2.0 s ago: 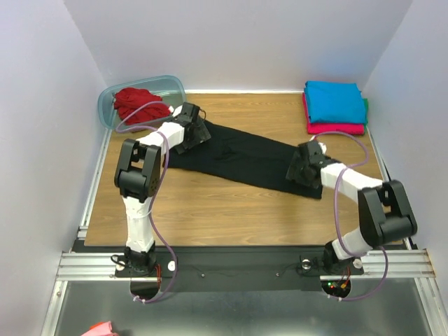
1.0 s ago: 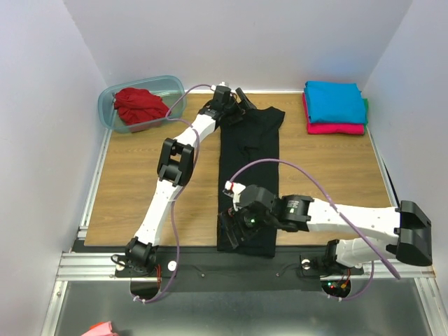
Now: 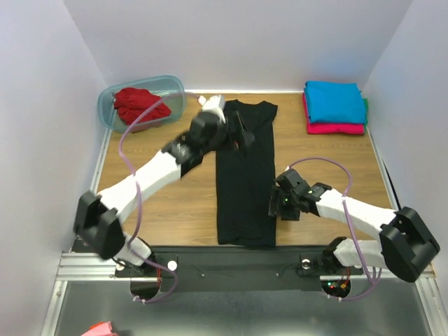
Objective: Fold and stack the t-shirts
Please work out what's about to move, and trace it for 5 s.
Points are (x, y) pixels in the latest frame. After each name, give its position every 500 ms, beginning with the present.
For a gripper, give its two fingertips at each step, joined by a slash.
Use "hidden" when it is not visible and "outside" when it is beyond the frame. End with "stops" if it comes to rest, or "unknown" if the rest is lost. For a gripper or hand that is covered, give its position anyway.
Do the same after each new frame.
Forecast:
black t-shirt: (246, 172) (246, 172) (246, 172) (243, 177) (241, 181) (241, 181) (241, 181) (242, 160) (242, 152) stops
robot's left gripper: (231, 142)/(252, 138) (226, 217)/(246, 217) (234, 226)/(240, 226) (228, 231)/(228, 231) (218, 240)/(220, 240) (212, 223)/(237, 223) (216, 166)/(237, 162) (220, 136)/(239, 132) (216, 145)/(236, 141) (212, 202)/(230, 197) (220, 212)/(220, 212)
robot's right gripper: (267, 215)/(281, 218) (263, 218)/(271, 219) (262, 217)/(268, 219) (262, 218)/(266, 219) (262, 218)/(265, 219) (254, 208)/(272, 211) (241, 166)/(262, 169) (245, 136)/(263, 140) (251, 136)/(270, 139) (272, 194)/(291, 201) (272, 203)/(288, 211)

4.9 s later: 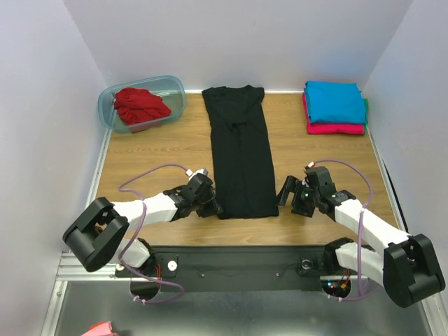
black t-shirt: (242, 152) (240, 155) (240, 163) (237, 150) (237, 141) stops
robot's left gripper: (219, 211)/(223, 210) (218, 215)/(218, 215) (222, 225)/(222, 225) (228, 202)/(228, 202) (220, 159)/(220, 159) (218, 149)/(218, 149) (207, 150)/(226, 143) (196, 187)/(215, 180) (194, 191)/(212, 183) (211, 185)/(224, 180) (219, 182)/(226, 179)
robot's right gripper: (272, 203)/(289, 211) (268, 206)/(277, 211) (271, 220)/(271, 220) (271, 192)/(271, 192) (259, 149)/(259, 149) (259, 140)/(259, 140) (252, 136)/(270, 143) (231, 155)/(248, 160) (228, 124)/(245, 128) (267, 156)/(286, 163) (271, 166)/(279, 170)

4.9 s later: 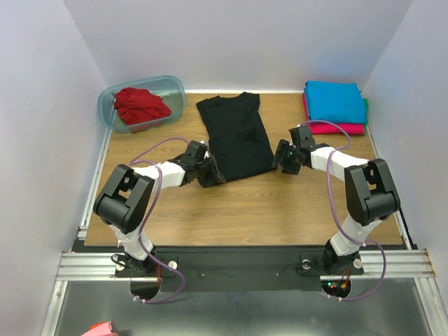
black t-shirt: (237, 137) (239, 146) (244, 158) (251, 164) (252, 157) (249, 152) (244, 149) (242, 148) (238, 171) (236, 190) (237, 196)
robot's left gripper: (219, 183)/(226, 180) (224, 180)/(224, 180) (240, 207)/(240, 207) (241, 193)/(241, 193) (225, 166)/(225, 166) (218, 152)/(218, 152) (199, 150)/(216, 140) (213, 140)/(230, 132) (217, 154)/(233, 147) (206, 177)/(224, 172) (193, 182)/(212, 175)
robot's right gripper: (270, 166)/(281, 171) (273, 172)/(273, 172) (292, 183)/(292, 183) (296, 160)/(296, 160) (282, 135)/(282, 135) (271, 122)/(271, 122) (252, 117)/(267, 122) (246, 125)/(261, 129) (241, 155)/(258, 157) (250, 180)/(269, 182) (261, 195)/(280, 198)

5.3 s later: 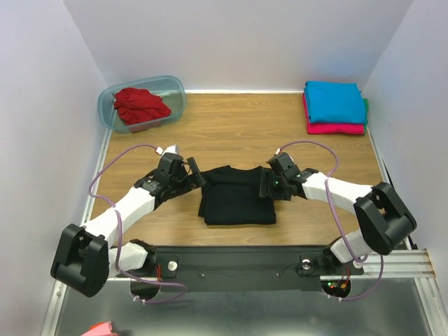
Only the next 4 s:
black t-shirt: (237, 196) (235, 189) (254, 157) (289, 122) (315, 95) (324, 86) (330, 90) (334, 95) (334, 95)
robot's left gripper: (185, 188)/(205, 181) (176, 187)/(196, 178) (165, 186)/(185, 174) (156, 183)/(176, 169) (153, 181)/(173, 167) (152, 182)/(172, 168) (149, 180)/(168, 165) (150, 179)/(170, 164) (160, 178)/(179, 164)
robot's right gripper: (257, 195)/(272, 198) (254, 185)/(255, 185) (277, 137)/(278, 137) (310, 95)/(311, 94) (326, 73)/(326, 72) (347, 64)/(348, 64) (354, 74)/(355, 74) (346, 81)/(369, 79) (341, 107)/(362, 118)

